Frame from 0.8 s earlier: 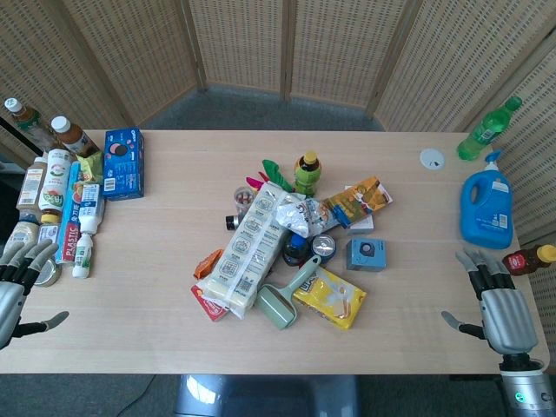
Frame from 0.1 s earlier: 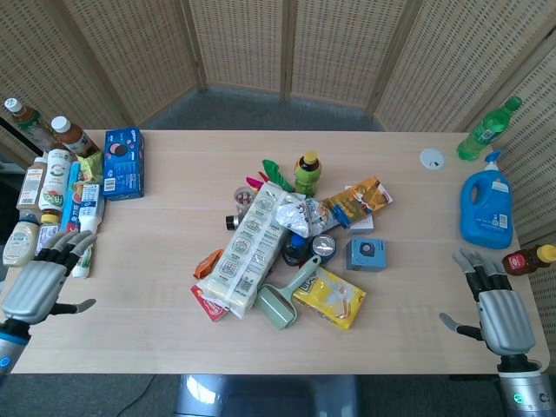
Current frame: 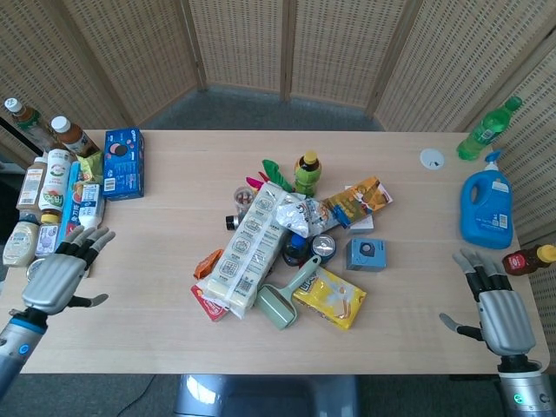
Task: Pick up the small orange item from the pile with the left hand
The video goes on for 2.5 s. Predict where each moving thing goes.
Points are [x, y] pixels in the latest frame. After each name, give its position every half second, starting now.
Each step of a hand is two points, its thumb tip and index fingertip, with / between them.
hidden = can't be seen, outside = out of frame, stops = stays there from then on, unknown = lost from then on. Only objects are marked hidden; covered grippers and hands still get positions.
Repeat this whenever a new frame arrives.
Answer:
small orange packet: [209, 264] [209, 264] [209, 264] [213, 261] [213, 254] [177, 225]
green lint roller: [285, 296] [285, 296] [285, 296] [285, 297] [293, 300] [295, 301]
left robot hand: [108, 295]/[115, 233] [155, 284]/[173, 230] [186, 281]/[209, 231] [202, 278]/[223, 239] [202, 270]/[221, 237] [165, 244]/[183, 205]
right robot hand: [440, 315]/[453, 254] [442, 313]/[456, 253] [446, 312]/[463, 251] stops

